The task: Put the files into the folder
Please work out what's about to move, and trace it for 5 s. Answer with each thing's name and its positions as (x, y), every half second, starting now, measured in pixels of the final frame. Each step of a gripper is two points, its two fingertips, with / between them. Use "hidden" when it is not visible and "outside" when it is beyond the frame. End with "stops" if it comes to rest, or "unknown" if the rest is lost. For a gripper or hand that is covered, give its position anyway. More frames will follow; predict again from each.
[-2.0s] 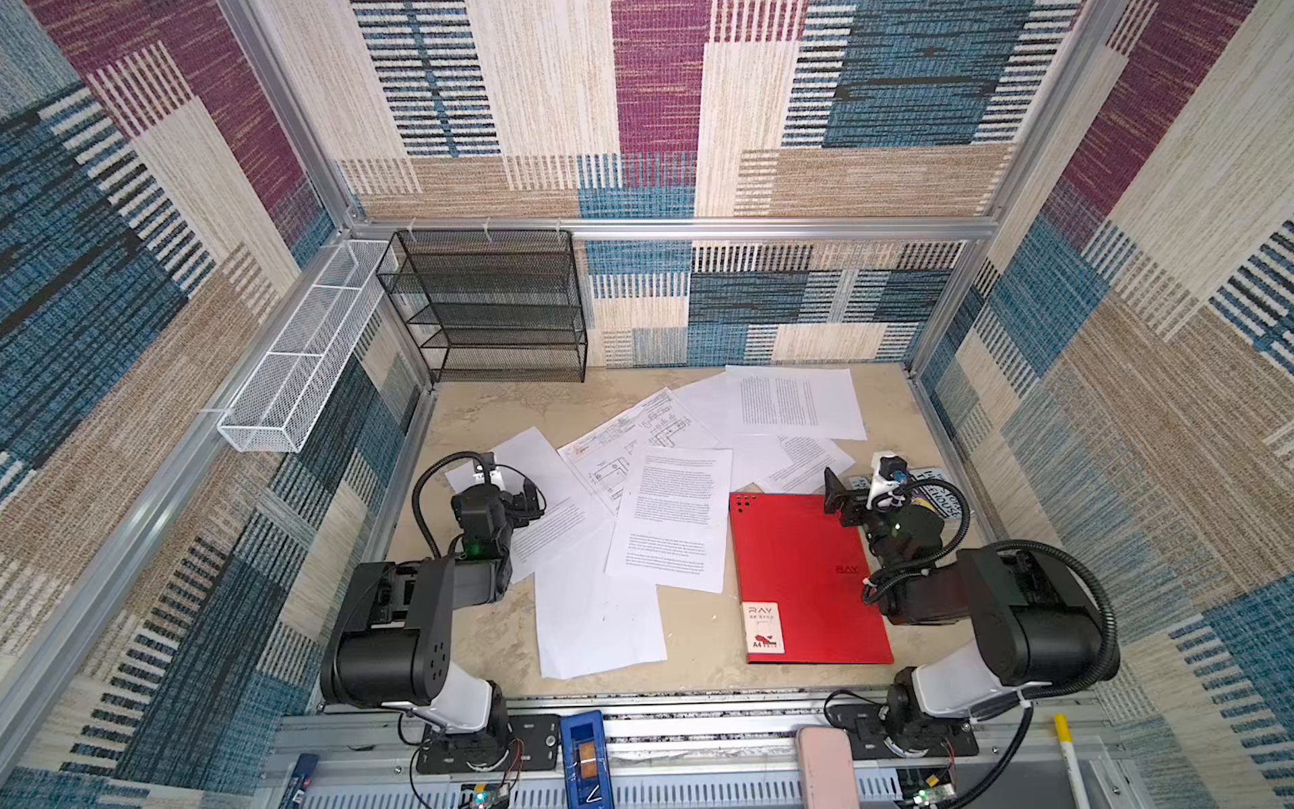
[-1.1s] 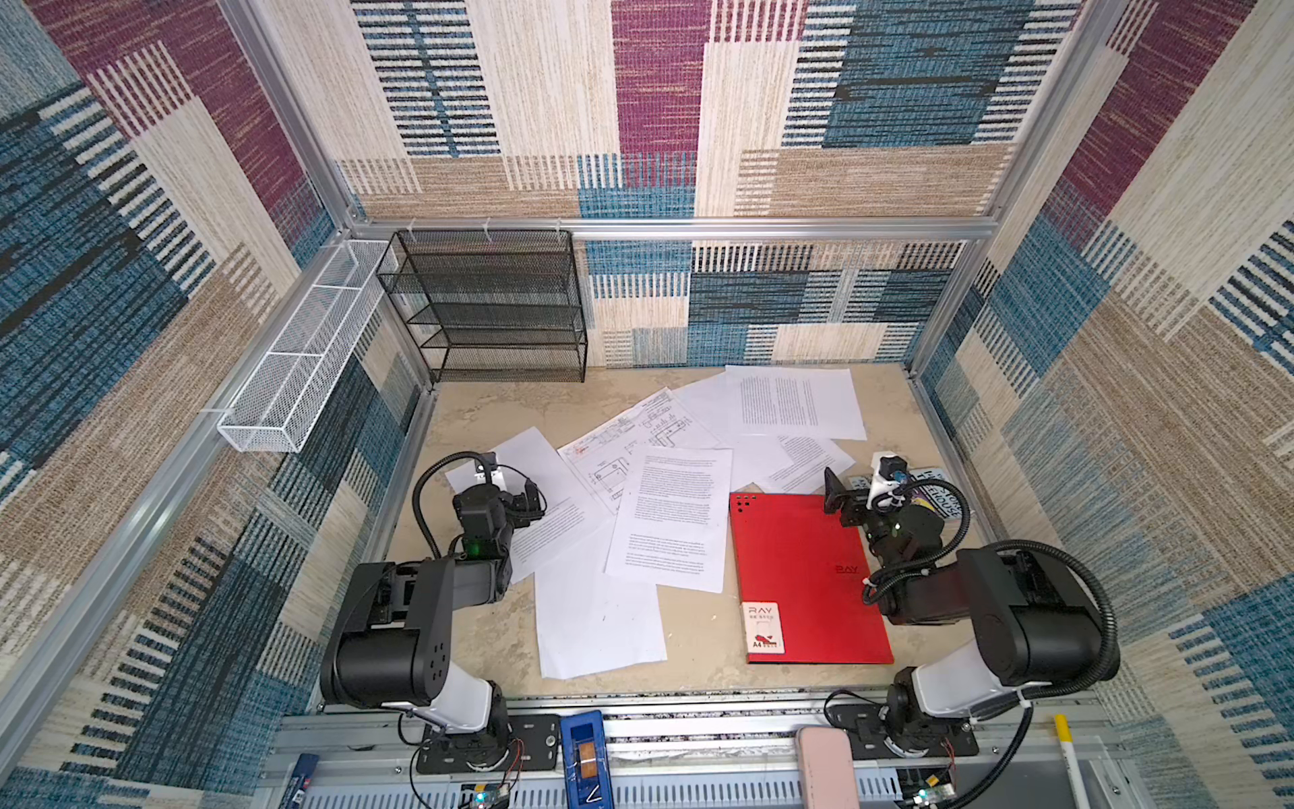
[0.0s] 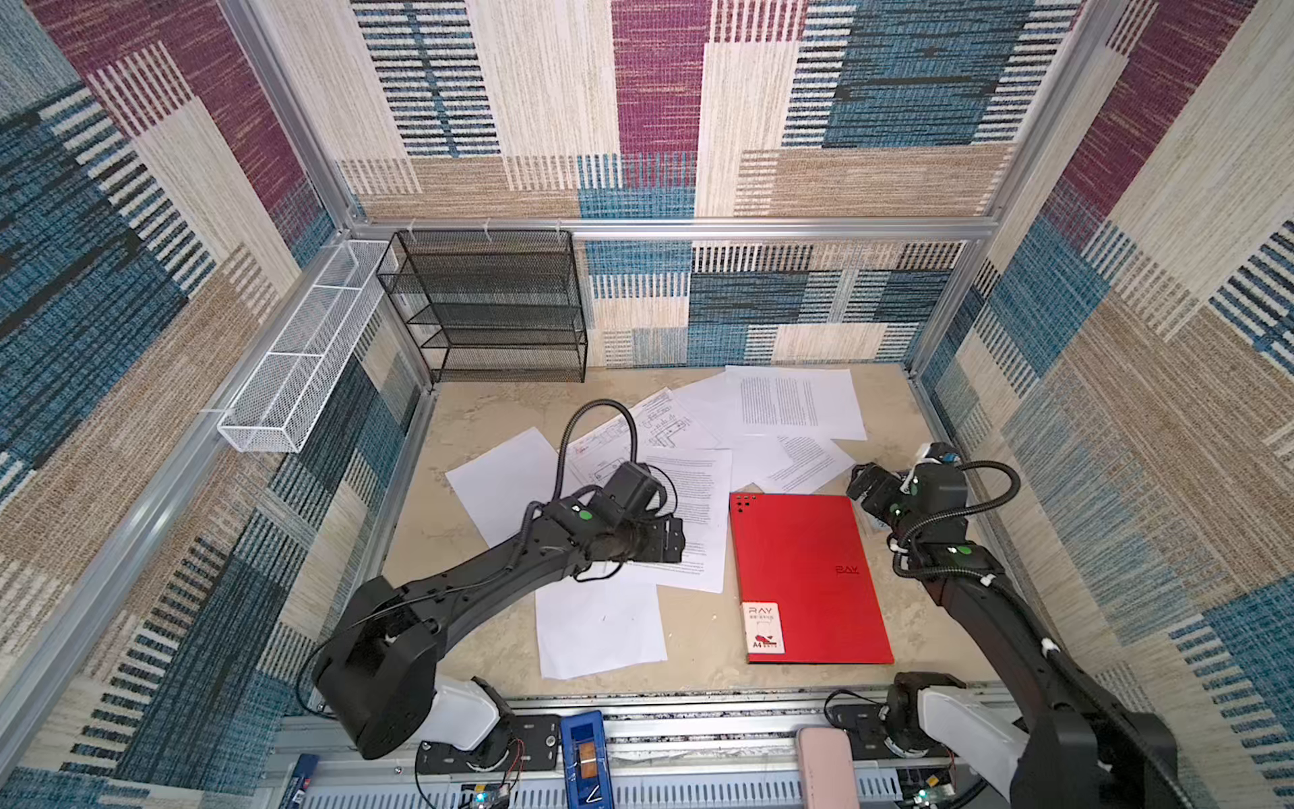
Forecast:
red folder with black interior: (809, 576) (809, 576) (809, 576) (809, 576) (809, 576) (798, 577) (780, 578) (767, 570) (768, 558) stops
printed sheet with dense paragraphs: (671, 516) (671, 516) (673, 504) (677, 469) (682, 434) (683, 421) stops
blank white sheet: (598, 597) (598, 597) (596, 550) (597, 519) (598, 488) (601, 476) stops
white sheet with faint text: (522, 500) (522, 500) (520, 496) (519, 484) (518, 472) stops
sheet with technical diagram: (633, 449) (633, 449) (633, 445) (639, 431) (645, 418) stops
robot's left gripper: (633, 536)/(682, 536) (621, 609)/(672, 601) (617, 571)/(664, 554) (627, 463)/(667, 450) (676, 519)/(722, 514) (715, 555)/(756, 550) (704, 540)/(724, 533) (694, 528)/(710, 521) (692, 525)/(706, 517) stops
robot's right gripper: (857, 468)/(901, 495) (846, 497)/(889, 525) (840, 503)/(881, 530) (835, 508)/(876, 536) (837, 534)/(877, 567) (818, 519)/(857, 545) (793, 520)/(828, 543) (789, 515)/(821, 539) (788, 488)/(816, 511) (786, 491)/(819, 515) (780, 477)/(806, 499)

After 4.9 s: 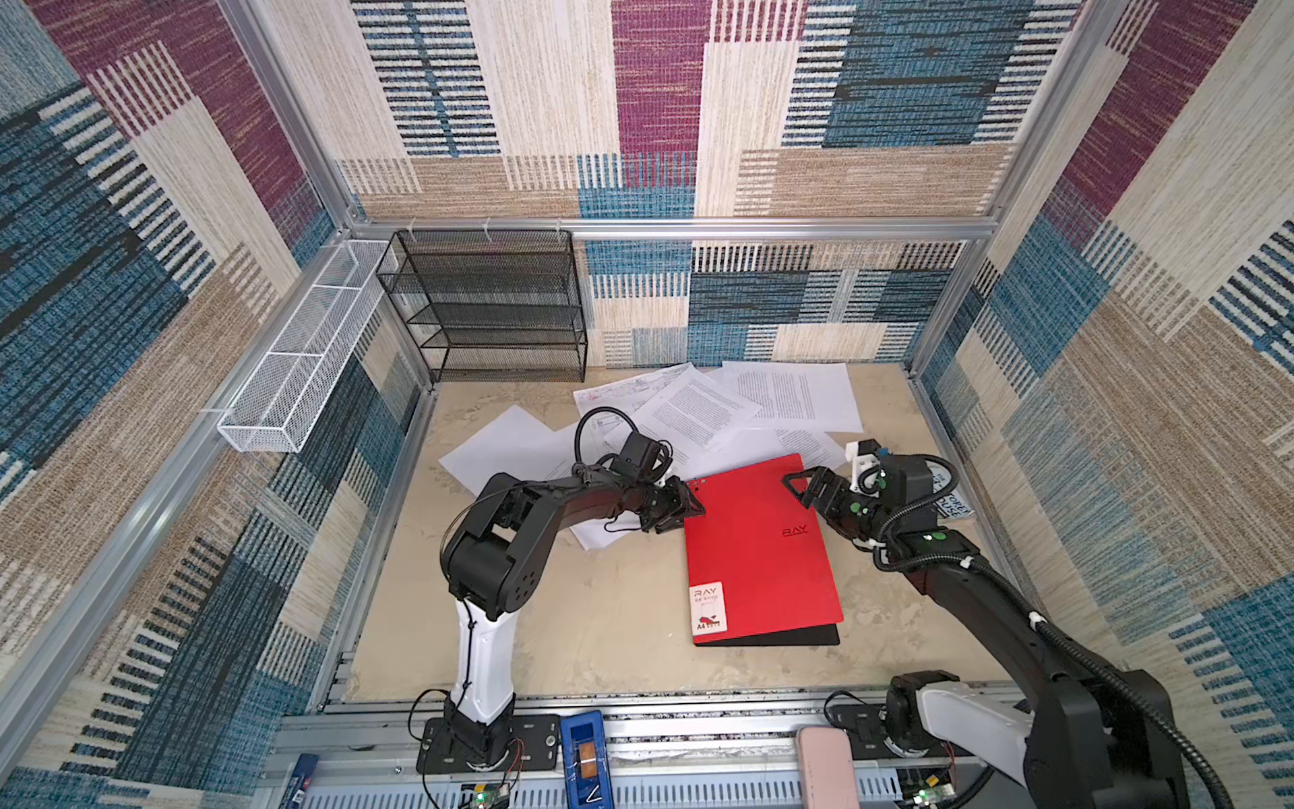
red folder with black interior: (762, 554) (760, 552) (754, 548) (722, 554) (701, 561) (694, 564) (725, 566) stops
robot's left gripper: (691, 522)/(706, 511) (689, 523)/(704, 509) (660, 476)/(692, 457) (505, 443)/(540, 409) (605, 531)/(647, 512) (631, 582)/(677, 572) (666, 596)/(709, 589) (645, 554)/(685, 533) (636, 563)/(673, 540) stops
robot's right gripper: (782, 480)/(811, 503) (769, 481)/(787, 504) (755, 458)/(774, 476) (606, 445)/(630, 458) (698, 492)/(730, 506) (759, 542)/(794, 563) (772, 524)/(805, 545) (746, 553)/(764, 559) (740, 572)/(750, 575) (737, 574)/(743, 575) (738, 575)/(740, 576)

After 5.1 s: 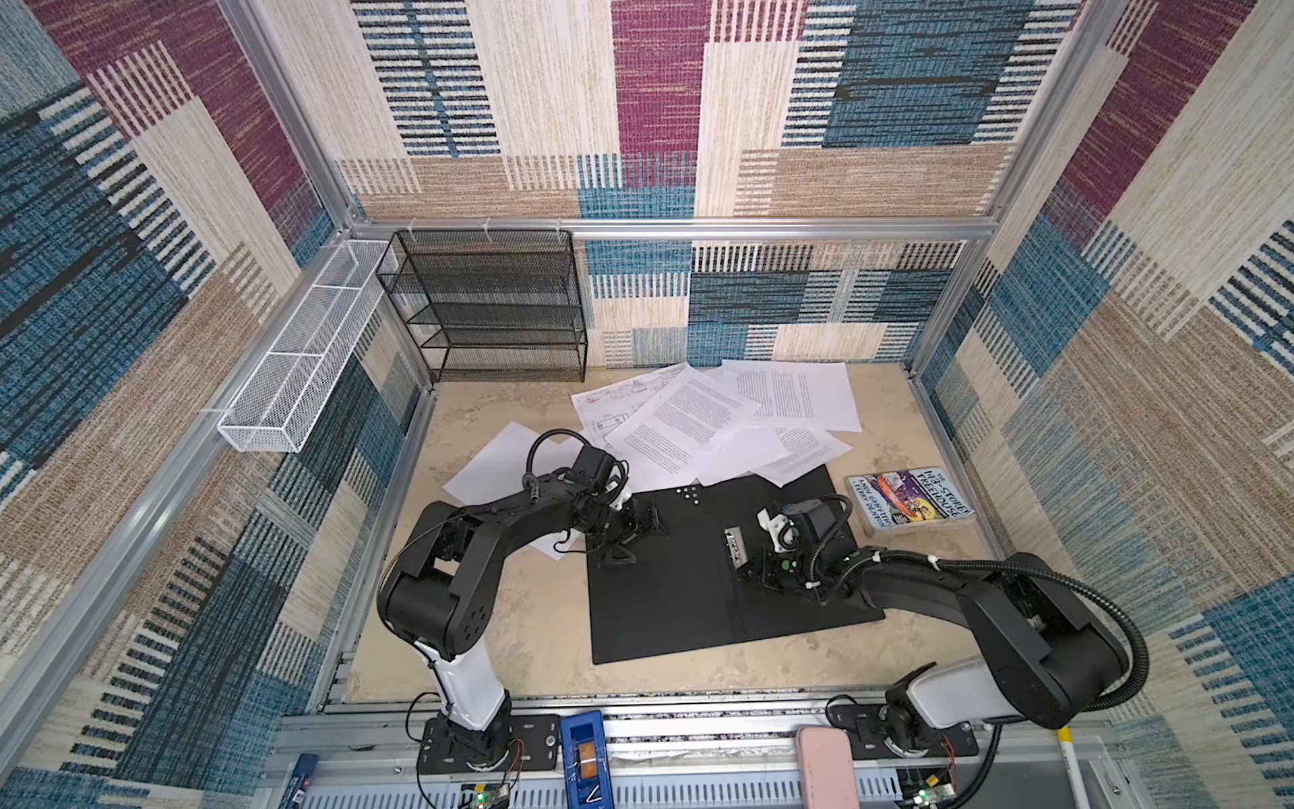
printed text sheet: (776, 437) (776, 439) (776, 441) (776, 441) (776, 441) (776, 441) (772, 443) (772, 443) (763, 441) (751, 438) (748, 435)
robot's left gripper: (635, 563)/(671, 539) (636, 564)/(670, 538) (638, 563)/(672, 537) (639, 563)/(672, 537) (639, 563)/(672, 537) (629, 542)/(666, 517) (635, 443)/(672, 424) (632, 422)/(665, 403) (630, 435)/(661, 414) stops
robot's right gripper: (738, 577)/(739, 577) (741, 567)/(742, 568) (726, 553)/(749, 564) (751, 582)/(751, 582) (724, 532)/(725, 533) (720, 465)/(734, 471) (727, 414)/(759, 429) (723, 401)/(755, 417) (715, 405)/(741, 423) (699, 404)/(721, 421) (699, 410)/(720, 427)

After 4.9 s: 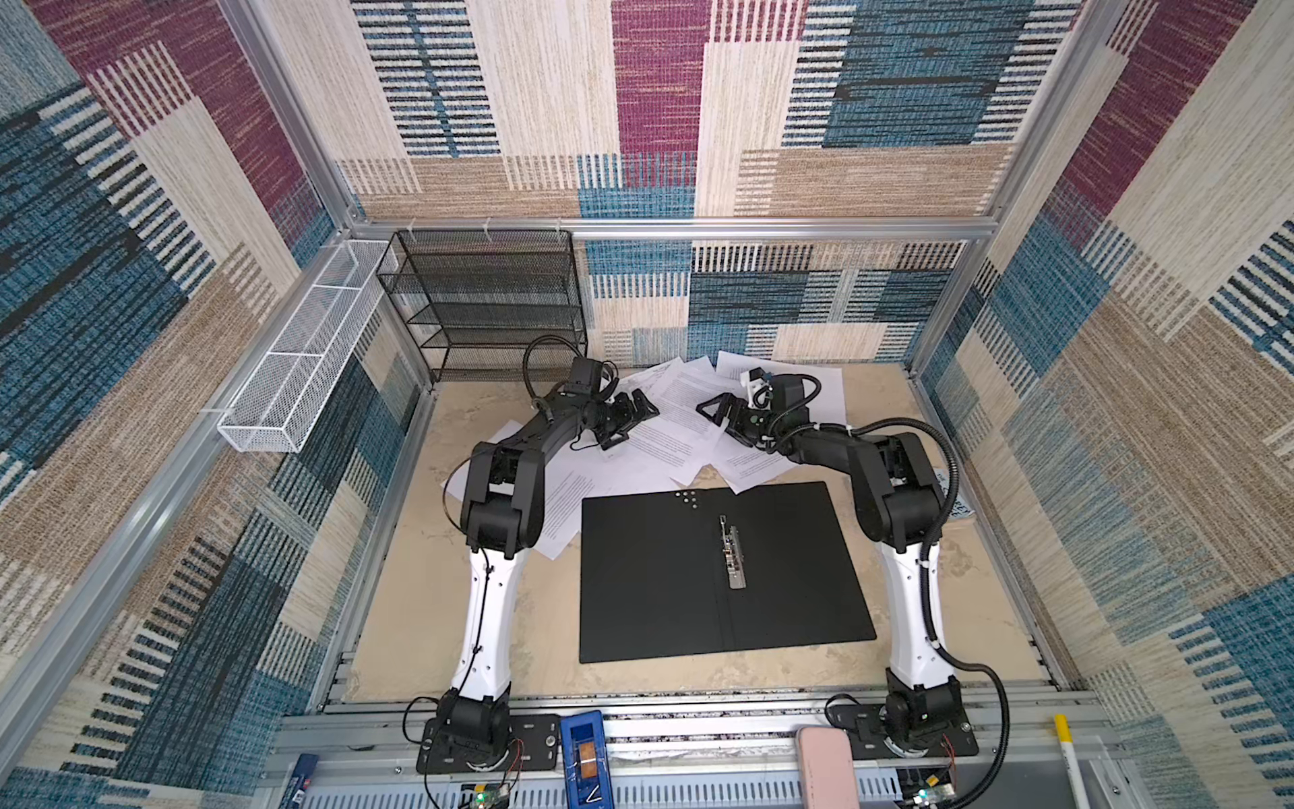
printed sheet with dense paragraphs: (677, 421) (678, 418) (683, 413) (693, 394) (724, 369) (772, 428) (763, 440) (770, 427) (797, 421) (812, 432) (778, 450)
blank white sheet: (601, 485) (601, 485) (601, 485) (601, 485) (601, 485) (604, 482) (600, 475) (598, 473) (598, 473) (593, 472) (581, 468)
robot's left gripper: (630, 440)/(659, 417) (629, 442)/(655, 416) (629, 442)/(654, 416) (631, 436)/(656, 409) (645, 472)/(687, 454) (625, 588)/(671, 572) (623, 569)/(657, 540) (569, 580)/(611, 551) (670, 539)/(719, 534) (686, 532)/(733, 532) (630, 529)/(676, 525)
robot's right gripper: (699, 407)/(721, 423) (695, 415)/(709, 433) (699, 416)/(704, 429) (699, 419)/(700, 421) (729, 361)/(730, 362) (789, 428)/(790, 428) (780, 439)/(781, 439) (777, 439)/(778, 439) (819, 415)/(820, 416) (827, 426)/(828, 426) (815, 435)/(816, 435)

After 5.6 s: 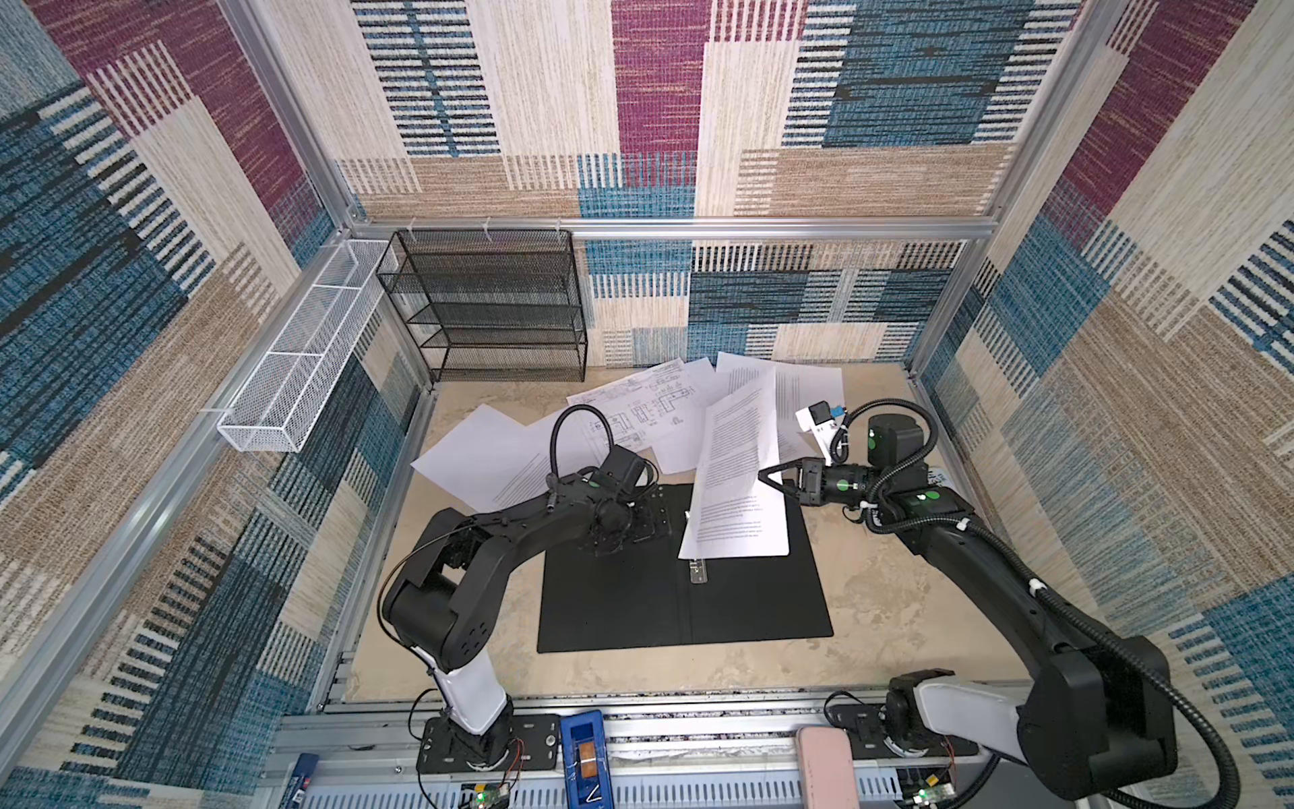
printed sheet with dense paragraphs: (738, 471) (735, 493) (732, 515) (734, 526) (736, 539) (738, 544) (738, 547) (736, 548) (736, 548) (738, 548) (748, 552)
robot's left gripper: (628, 543)/(672, 528) (611, 545)/(651, 522) (606, 542)/(644, 516) stops
robot's right gripper: (760, 474)/(761, 474) (776, 509)/(777, 509) (768, 517)/(769, 517) (764, 529)/(765, 529) (767, 539)/(769, 539) (768, 545)/(770, 545) (772, 545)/(773, 545) (770, 548)/(771, 548) (766, 547)/(771, 547) (766, 549)/(774, 551) (766, 537)/(808, 552)

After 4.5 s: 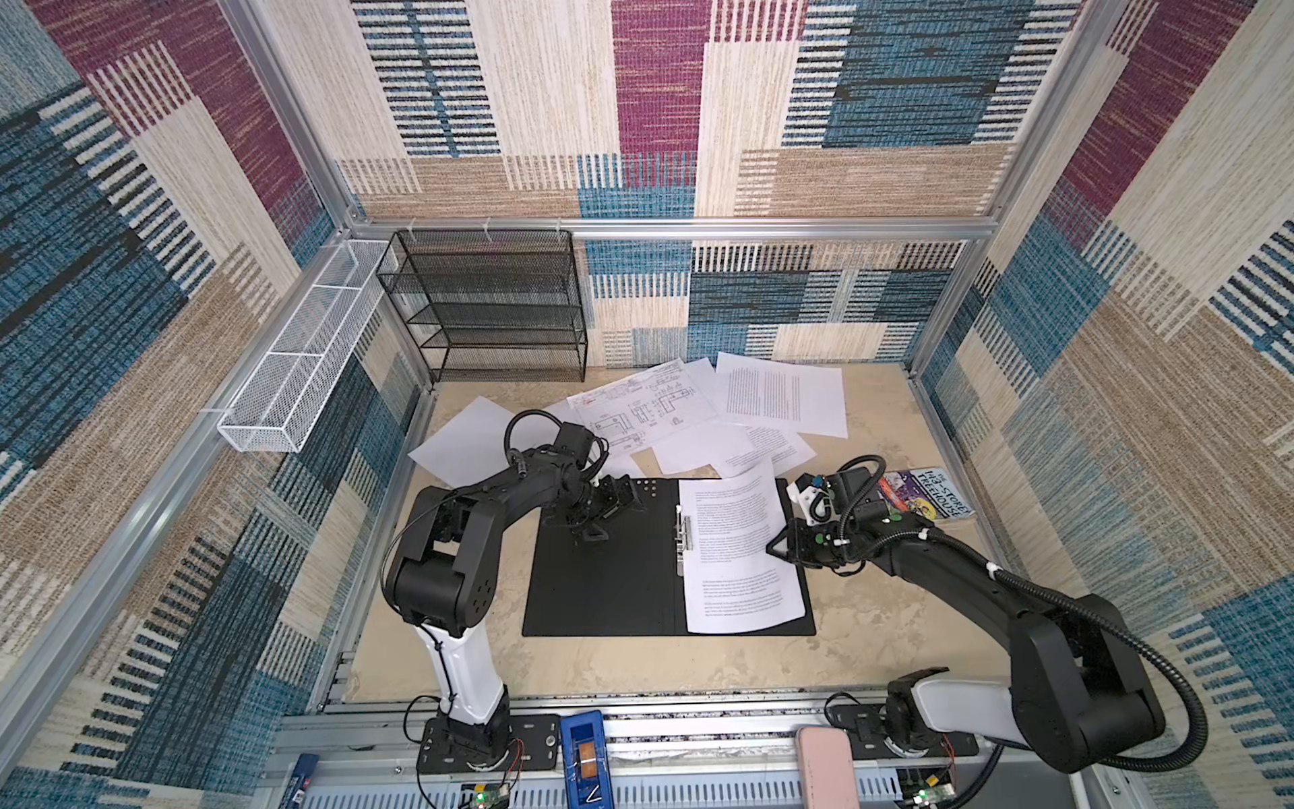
red folder with black interior: (669, 556) (673, 556) (673, 556) (673, 556) (675, 556) (675, 556) (675, 556) (676, 557) (677, 558) (683, 583) (690, 588)
printed sheet with dense paragraphs: (738, 548) (748, 552) (748, 554) (748, 554) (750, 554) (750, 554) (750, 554) (751, 555) (752, 556) (760, 556) (767, 559)
robot's left gripper: (608, 543)/(645, 516) (613, 540)/(648, 512) (613, 540)/(644, 511) (614, 540)/(644, 510) (615, 540)/(644, 510) (616, 539)/(644, 508) (616, 538)/(643, 507) (617, 538)/(644, 507) (618, 538)/(643, 506) (610, 563)/(646, 538) (621, 580)/(662, 555)
robot's right gripper: (766, 549)/(774, 551) (766, 537)/(808, 552) (788, 525)/(826, 544) (778, 555)/(814, 576) (775, 556)/(810, 577) (772, 521)/(815, 541) (760, 507)/(803, 521) (759, 517)/(802, 530) (759, 524)/(800, 541) (788, 547)/(798, 551) (778, 566)/(784, 568)

